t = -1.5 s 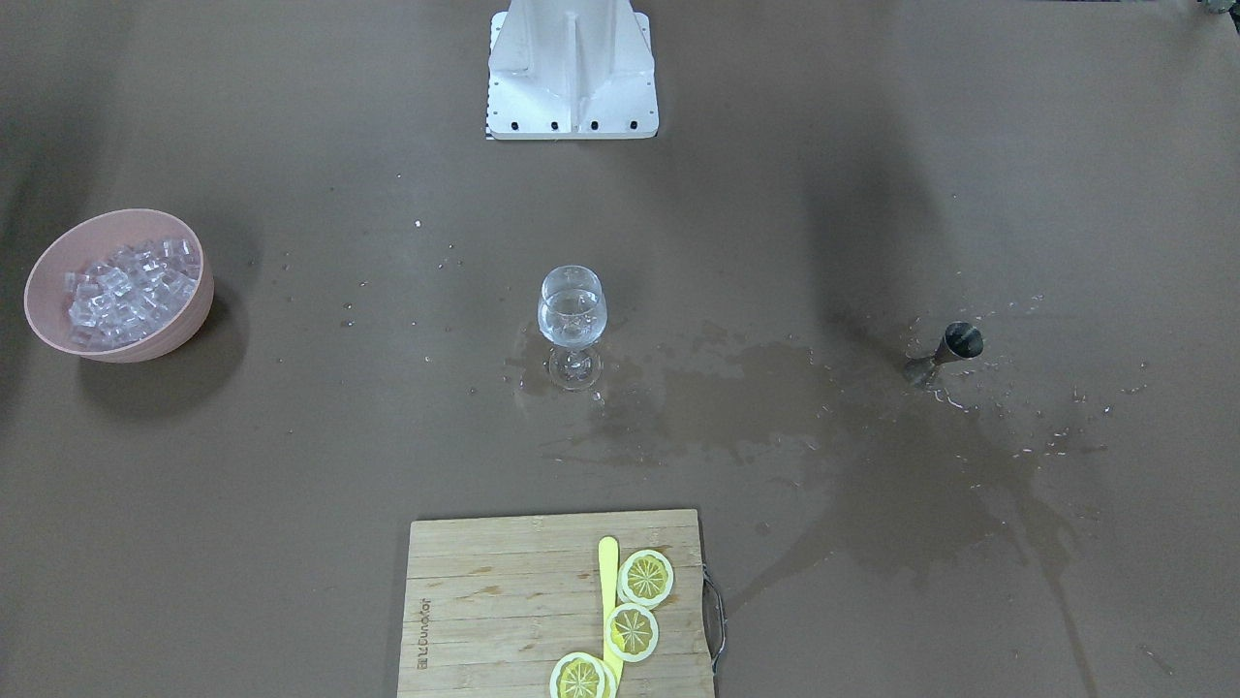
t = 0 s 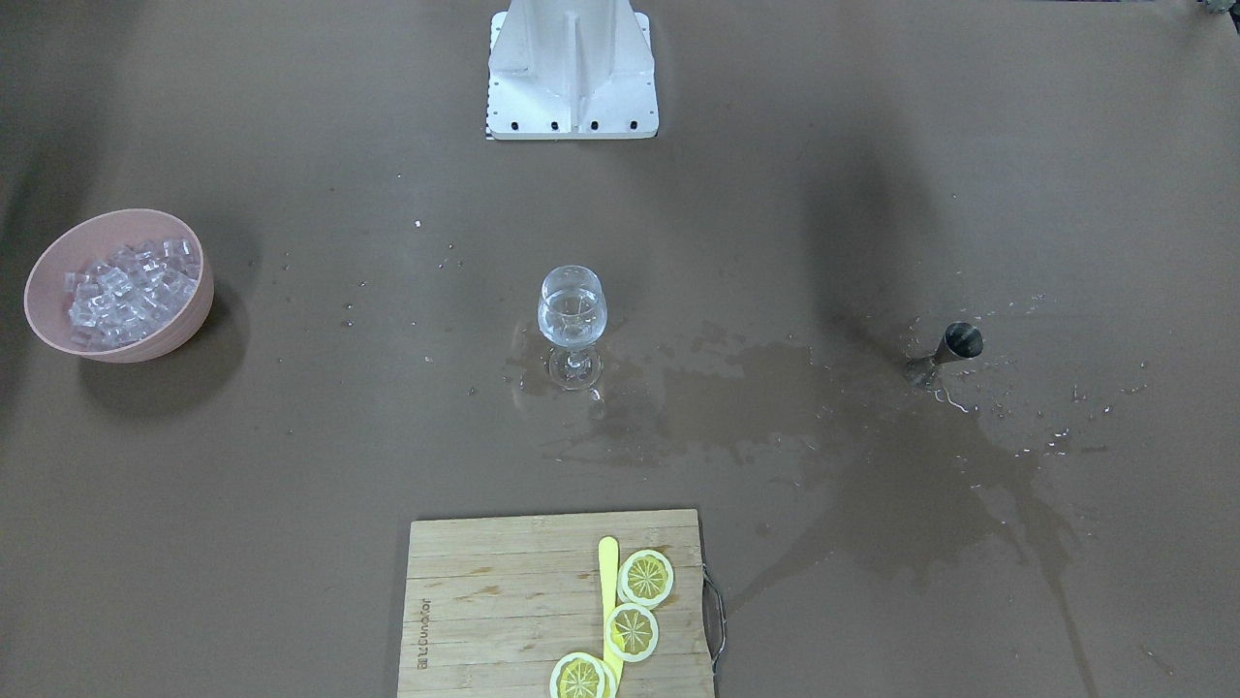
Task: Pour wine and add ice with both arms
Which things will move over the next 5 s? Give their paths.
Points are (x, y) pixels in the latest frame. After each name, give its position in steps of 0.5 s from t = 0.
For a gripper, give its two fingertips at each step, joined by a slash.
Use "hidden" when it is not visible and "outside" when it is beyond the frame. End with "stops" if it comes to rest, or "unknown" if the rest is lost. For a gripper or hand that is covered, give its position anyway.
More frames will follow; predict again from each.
robot's left gripper: outside outside/(1200, 228) (1204, 295)/(1132, 271) (1130, 308)/(1066, 286) (1067, 319)/(1002, 298) (1031, 316)/(965, 295) (1001, 320)/(935, 304) (981, 343)/(917, 333) (983, 354)/(918, 347) (974, 368)/(910, 362) (967, 373)/(911, 368)

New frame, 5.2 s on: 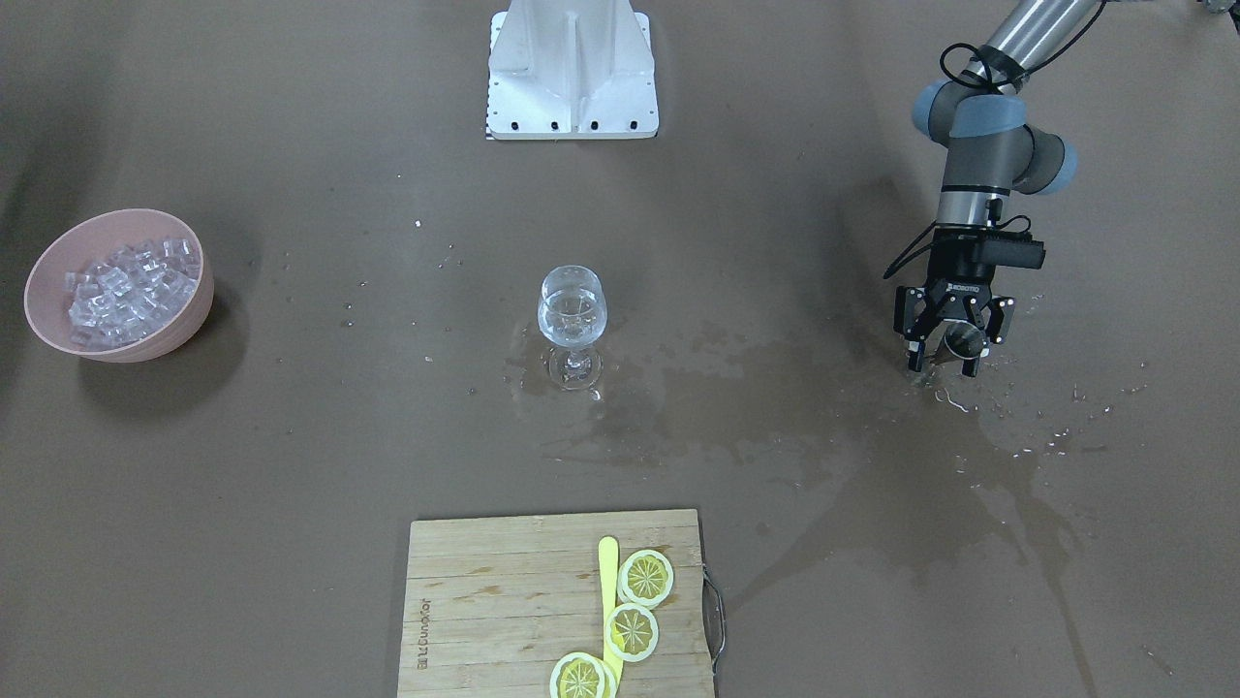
steel jigger: (945, 353) (945, 352) (931, 345) (907, 334) (873, 329) (838, 325) (809, 322) (787, 321) (752, 318) (716, 309) (680, 297)
robot's left gripper: (965, 375)/(912, 370) (944, 377)/(925, 375) (931, 372)/(916, 369) (891, 360)/(876, 356) (842, 358)/(827, 351) (815, 358)/(798, 351) (800, 354)/(783, 345) (781, 361)/(763, 354) (746, 359)/(727, 353) (704, 335)/(687, 329) (669, 323)/(653, 318)

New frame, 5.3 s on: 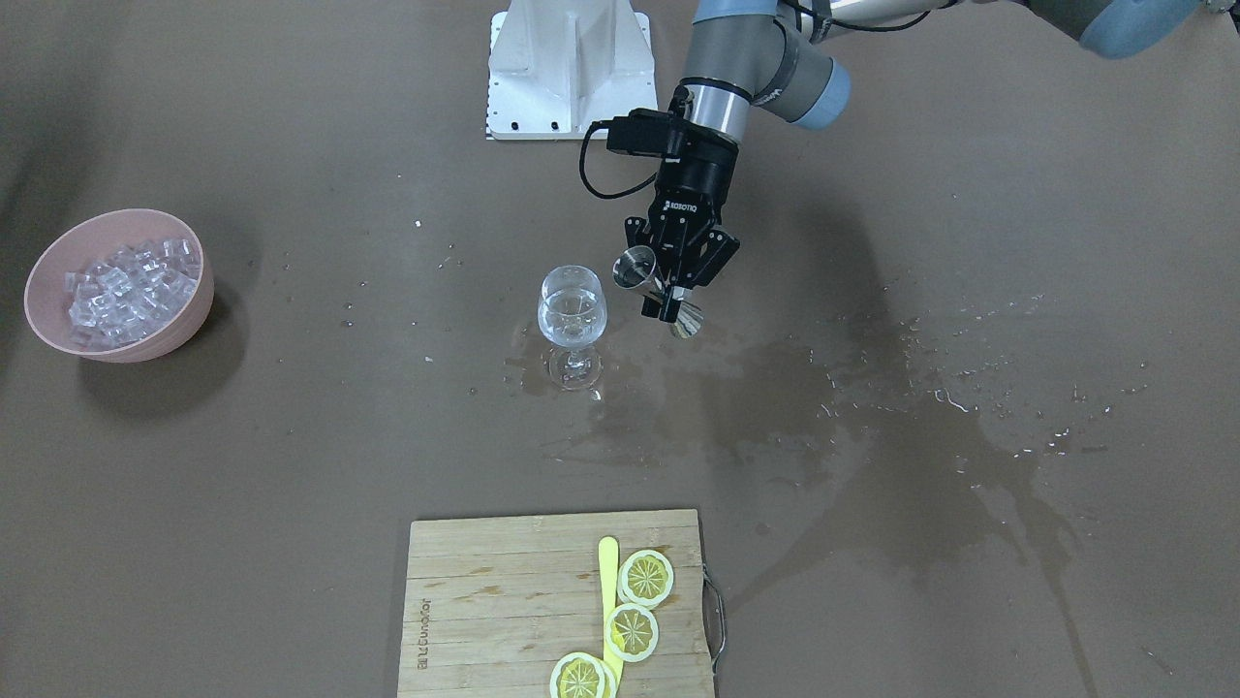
steel jigger: (655, 289) (642, 290) (629, 292) (625, 294) (630, 297) (636, 295) (641, 292) (634, 283) (627, 271) (629, 258) (646, 249)
robot's left gripper: (666, 324)/(651, 320) (647, 324)/(634, 320) (636, 325)/(625, 322) (635, 327)/(626, 324) (639, 328)/(632, 326) (650, 330)/(645, 328) (655, 320)/(652, 320) (646, 313)/(645, 313) (636, 302)/(638, 302) (626, 292)/(630, 292) (655, 283)/(649, 285)

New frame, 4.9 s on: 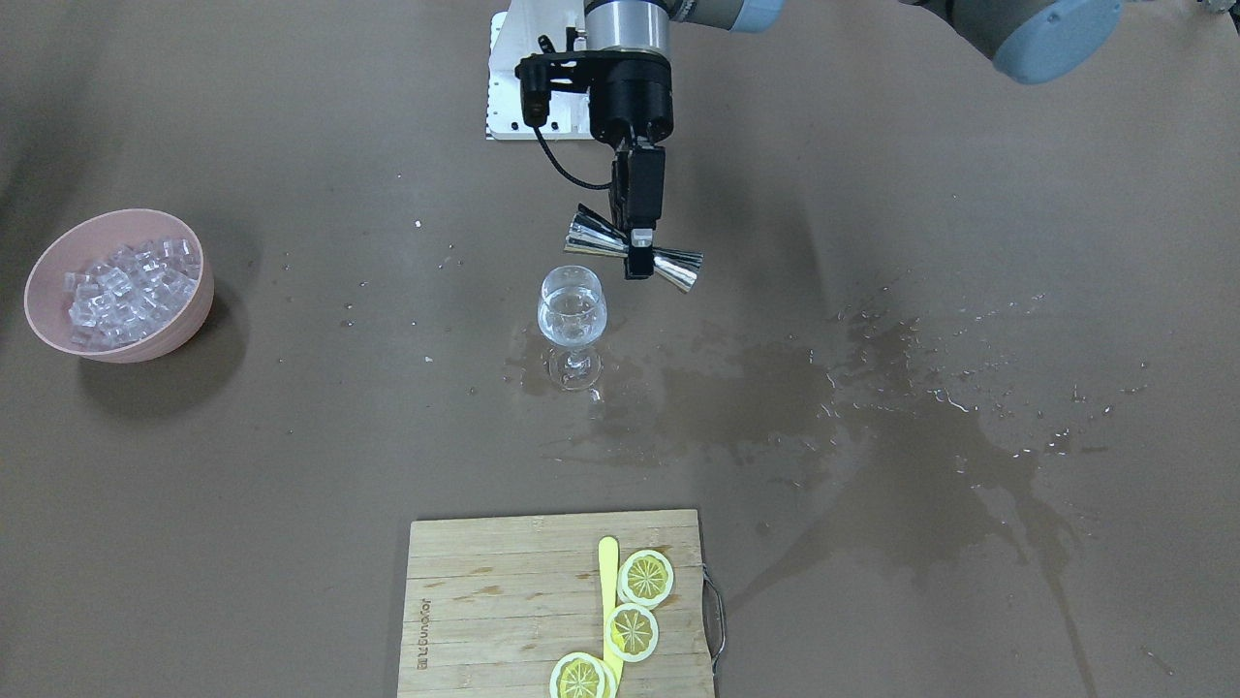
steel jigger: (632, 246) (724, 262) (826, 288) (953, 333) (985, 349) (1007, 361) (1027, 373) (1023, 384) (1019, 387) stops
robot's left gripper: (641, 280)/(637, 283) (744, 305)/(727, 306) (866, 319)/(846, 318) (949, 357)/(931, 357) (998, 382)/(981, 382) (1008, 386)/(992, 386) (1024, 398)/(1009, 399) (1021, 409)/(1005, 410) (1014, 411)/(998, 412) (1052, 398)/(991, 400) (1088, 325)/(1021, 322)

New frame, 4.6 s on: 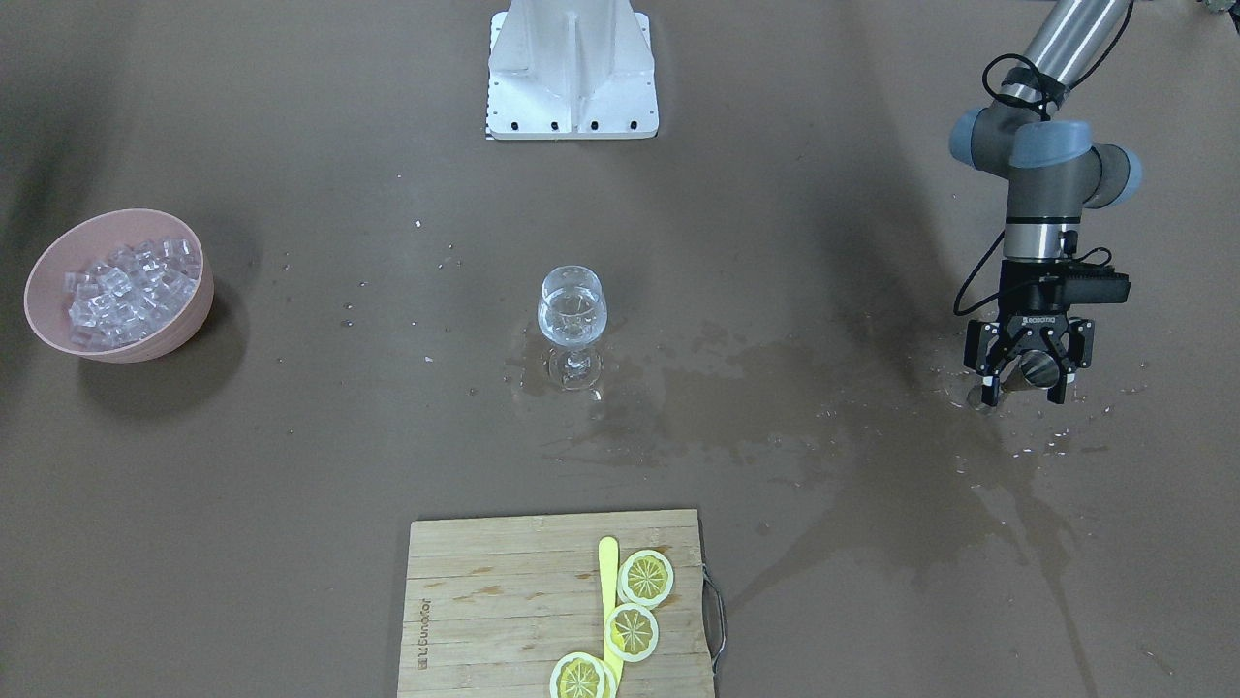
clear ice cube: (112, 281) (112, 281) (112, 281) (112, 281) (112, 281) (112, 281) (112, 281) (112, 281) (111, 281) (111, 281) (144, 272)
robot's left gripper: (1065, 382)/(998, 384) (1098, 311)/(1031, 307) (1206, 286)/(1142, 284) outside/(1215, 258) outside/(1224, 254) outside/(1227, 255) outside/(1228, 255) outside/(1231, 255) outside/(1238, 256) outside outside
robot's right gripper: outside outside outside outside (108, 253)/(29, 282) (150, 253)/(84, 280) (152, 258)/(93, 282) (148, 261)/(95, 283) (143, 264)/(93, 285) (137, 269)/(98, 285) (108, 275)/(88, 284)

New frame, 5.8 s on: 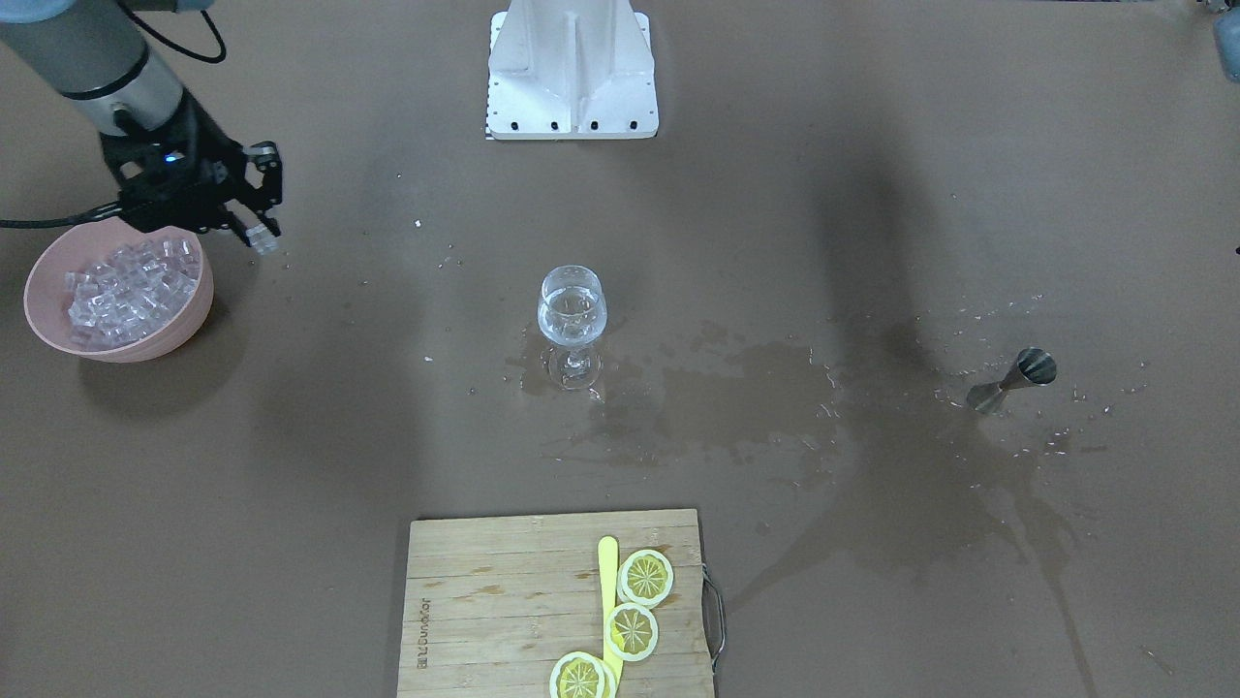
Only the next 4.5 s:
clear ice cube: (262, 239) (398, 236) (534, 233) (569, 257) (570, 289) (572, 314) stops
robot's right gripper: (258, 235)/(237, 244) (471, 209)/(451, 215) (566, 224)/(544, 230) (583, 247)/(561, 252) (579, 267)/(557, 271) (594, 263)/(541, 273) (527, 268)/(469, 279) (275, 275)/(196, 294) outside outside

